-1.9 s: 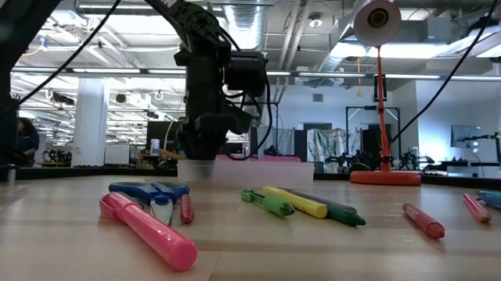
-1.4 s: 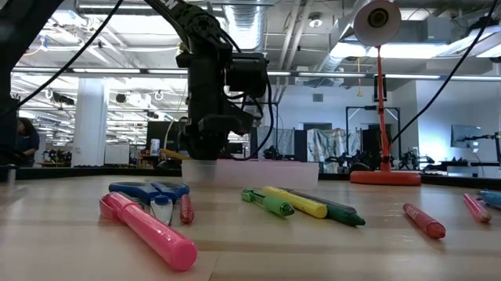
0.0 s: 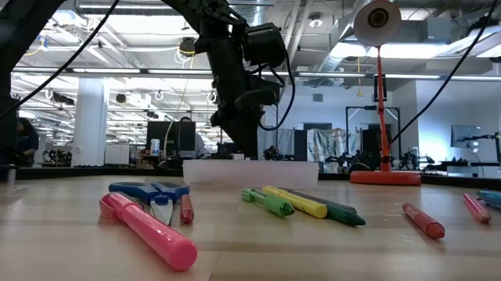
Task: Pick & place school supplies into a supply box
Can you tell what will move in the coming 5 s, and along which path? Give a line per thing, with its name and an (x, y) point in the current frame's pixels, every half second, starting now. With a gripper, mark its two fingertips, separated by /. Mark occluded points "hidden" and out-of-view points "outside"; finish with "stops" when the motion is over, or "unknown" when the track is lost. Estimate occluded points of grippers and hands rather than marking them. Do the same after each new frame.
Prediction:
robot's left gripper: (249, 155)/(253, 155) (254, 130)/(259, 128) (229, 46)/(231, 44) (210, 33)/(213, 31) (204, 30)/(207, 29) (203, 30)/(206, 28) (202, 29)/(206, 28) (202, 30)/(205, 28) (201, 30)/(204, 29) stops
robot's right gripper: outside (383, 6)/(377, 12) outside/(499, 90) outside outside outside outside outside outside outside outside

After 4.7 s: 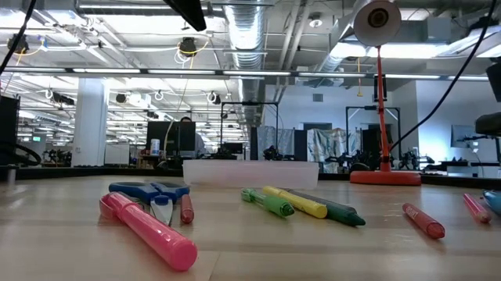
black pen: hidden (498, 104) (422, 107) (296, 113) (276, 134) (270, 137) (259, 132) hidden hidden hidden hidden
robot's left gripper: (201, 30)/(204, 29) (200, 29)/(202, 30) (188, 31)/(190, 32) (161, 14)/(164, 16) (156, 8)/(159, 8) (156, 8)/(160, 8) (156, 8)/(160, 8) (154, 9)/(158, 9) (149, 13)/(152, 13) (130, 21)/(129, 18) (99, 1)/outside
robot's right gripper: outside outside (389, 107)/(388, 107) (293, 114)/(293, 115) (273, 141)/(273, 141) (271, 140)/(271, 140) (251, 130)/(251, 130) (251, 131)/(251, 131) (249, 105)/(248, 107) (289, 41)/(287, 44) (351, 10)/(347, 16)

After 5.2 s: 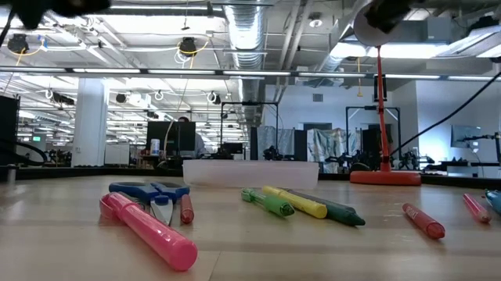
dark crayon: hidden hidden hidden hidden hidden (2, 206) (4, 209) (8, 212) (23, 202) (45, 186) (88, 164)
blue-handled scissors: (153, 199) (153, 199) (153, 199) (153, 199) (153, 199) (153, 199) (153, 199) (153, 199) (158, 199) (167, 199) (174, 198)
pink highlighter: (149, 229) (149, 229) (149, 229) (149, 229) (149, 229) (149, 229) (149, 229) (149, 229) (157, 229) (170, 229) (180, 229)
red crayon: (186, 208) (186, 208) (186, 208) (186, 208) (186, 208) (186, 208) (186, 208) (186, 208) (204, 208) (234, 207) (258, 206)
dark green crayon: (136, 202) (136, 202) (136, 202) (136, 202) (136, 202) (136, 202) (136, 202) (136, 202) (145, 202) (160, 203) (171, 203)
robot's left gripper: (34, 30)/(1, 8) (104, 98)/(106, 89) outside/(12, 83) outside outside outside outside outside outside outside (93, 163)/(93, 163)
robot's right gripper: (377, 18)/(372, 24) (409, 29)/(404, 35) (441, 17)/(432, 25) (450, 22)/(440, 29) (450, 21)/(440, 28) (456, 18)/(445, 26) (451, 20)/(441, 27) (452, 16)/(442, 23) (445, 15)/(435, 23) (441, 16)/(432, 24) (440, 17)/(432, 24)

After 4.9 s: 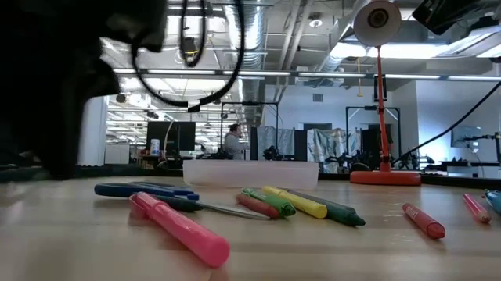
dark crayon: (63, 173) (188, 130) (241, 136) (250, 147) hidden hidden hidden hidden hidden hidden hidden
pink pencil: (477, 208) (477, 208) (477, 208) (477, 208) (477, 208) (477, 208) (477, 208) (469, 206) (465, 205) (448, 202) (420, 195)
red crayon with white lettering: (423, 221) (423, 221) (423, 221) (423, 221) (423, 221) (423, 221) (423, 221) (423, 221) (423, 221) (405, 221) (383, 220)
robot's left gripper: (78, 178)/(77, 178) (200, 120)/(200, 120) (242, 138)/(243, 138) (238, 155)/(240, 157) (235, 143)/(238, 144) (189, 66)/(191, 66) (133, 62)/(136, 61) (121, 70)/(125, 70) stops
robot's right gripper: (440, 17)/(432, 24) (436, 17)/(428, 24) (429, 11)/(422, 19) (427, 18)/(420, 25) (439, 72)/(429, 76) (457, 140)/(442, 139) (460, 155)/(444, 154) (479, 199)/(460, 196) (476, 215)/(460, 212) (444, 209)/(442, 208) (419, 204)/(419, 204)

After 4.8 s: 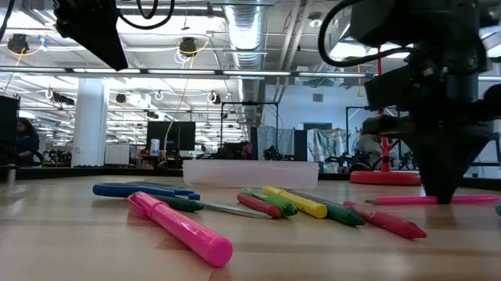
pink pencil: (434, 200) (399, 187) (355, 172) (312, 157) (268, 142) (269, 157) hidden hidden hidden hidden hidden
robot's left gripper: (121, 69)/(126, 68) (123, 69)/(127, 67) (123, 68)/(127, 67) (128, 65)/(133, 64) (128, 65)/(133, 64) (128, 65)/(133, 64) (128, 65)/(134, 64) (90, 78)/(96, 75) outside outside outside
robot's right gripper: (426, 206)/(426, 206) (403, 188)/(403, 188) (349, 135)/(349, 135) (269, 101)/(269, 101) (270, 144)/(270, 144) (272, 157)/(271, 157) (265, 155)/(263, 153) (270, 99)/(269, 99) (317, 63)/(317, 64) (312, 57)/(311, 59) (309, 54)/(308, 56)

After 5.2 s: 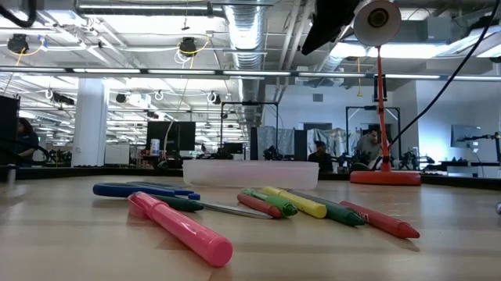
robot's right gripper: (304, 50)/(303, 53) (305, 45)/(304, 48) (305, 43)/(304, 47) (305, 43)/(304, 47) (305, 43)/(304, 47) (300, 43)/(299, 46) (295, 62)/(294, 65) stops

